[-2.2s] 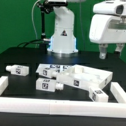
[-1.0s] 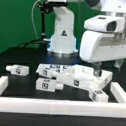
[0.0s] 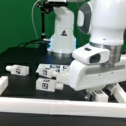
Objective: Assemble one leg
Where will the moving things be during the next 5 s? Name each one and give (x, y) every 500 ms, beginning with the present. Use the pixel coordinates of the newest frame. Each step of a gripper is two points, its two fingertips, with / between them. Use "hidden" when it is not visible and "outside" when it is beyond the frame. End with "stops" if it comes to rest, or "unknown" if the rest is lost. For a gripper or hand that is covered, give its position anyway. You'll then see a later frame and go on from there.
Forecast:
white table leg: (98, 94) (99, 92) (78, 71) (61, 61) (42, 63) (27, 72) (21, 79) (22, 80) stops
gripper: (90, 100)/(106, 96) (92, 94)/(99, 92) (65, 63)/(72, 62) (63, 65)/(70, 63) (27, 68)/(35, 66) (25, 71)/(33, 69) (15, 82)/(22, 80) (17, 82)/(24, 80) (17, 73)/(34, 70) (42, 69)/(58, 65) (42, 72)/(57, 67)

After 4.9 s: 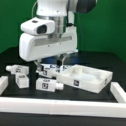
white table leg: (49, 85) (49, 85) (47, 77) (45, 64) (43, 58) (43, 56) (45, 56) (51, 59) (41, 61) (31, 61) (29, 60)
gripper: (42, 70)/(57, 66) (37, 85)/(52, 80) (39, 86)/(49, 82) (39, 73)/(45, 71) (36, 57)/(43, 56) (36, 54)/(42, 53) (37, 55)/(43, 54) (45, 59)/(51, 58) (37, 62)/(42, 62) (19, 59)/(25, 59) (23, 59)/(29, 59)

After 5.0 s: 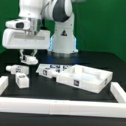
white table leg: (29, 60) (30, 64) (31, 67) (30, 68) stops
gripper: (23, 59)/(29, 59) (23, 64)/(29, 64) (24, 66)/(30, 66) (21, 67)/(33, 66) (24, 58)/(39, 58) (42, 57)/(58, 57) (53, 60)/(69, 60) (57, 63)/(73, 63) (76, 80)/(90, 78) (75, 86)/(88, 83) (77, 87)/(83, 86)

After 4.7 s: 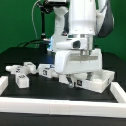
white square tabletop: (88, 78) (88, 77) (92, 67) (93, 60) (84, 64) (97, 77) (94, 84) (88, 91) (91, 93) (93, 94) (93, 94)
gripper: (74, 87)/(86, 85) (79, 86)/(81, 86) (81, 81)/(82, 81) (72, 61)/(74, 61) (60, 66)/(62, 66) (69, 78)/(71, 78) (69, 83)/(71, 83) (59, 90)/(61, 90) (61, 92)/(63, 92) (64, 96)/(65, 96) (63, 96)/(65, 96)

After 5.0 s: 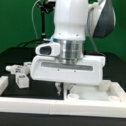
white table leg: (22, 80) (22, 80) (22, 80) (22, 80) (22, 80) (22, 80) (22, 80) (22, 80) (23, 80) (27, 79) (44, 71)
gripper: (63, 96)/(65, 96) (49, 85)/(68, 87) (43, 80)/(65, 80) (19, 76)/(40, 75) (21, 77)/(42, 75) (17, 71)/(38, 71) (18, 72)/(39, 72) (13, 75)/(34, 75) (17, 80)/(36, 81) (21, 81)/(34, 82) (34, 73)/(42, 74)

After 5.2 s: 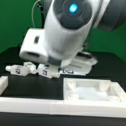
white table leg: (54, 65) (64, 65) (84, 61) (98, 64) (106, 70) (112, 75) (116, 76) (117, 81) (118, 83) (118, 86) (117, 86)
gripper: (49, 66)/(58, 68) (58, 65)/(68, 68) (79, 62)/(90, 63) (90, 60)/(101, 61) (102, 67)/(113, 67) (107, 68)/(118, 68) (111, 68)/(122, 69) (113, 74)/(123, 75) (114, 76)/(125, 77) (113, 79)/(124, 80) (109, 79)/outside

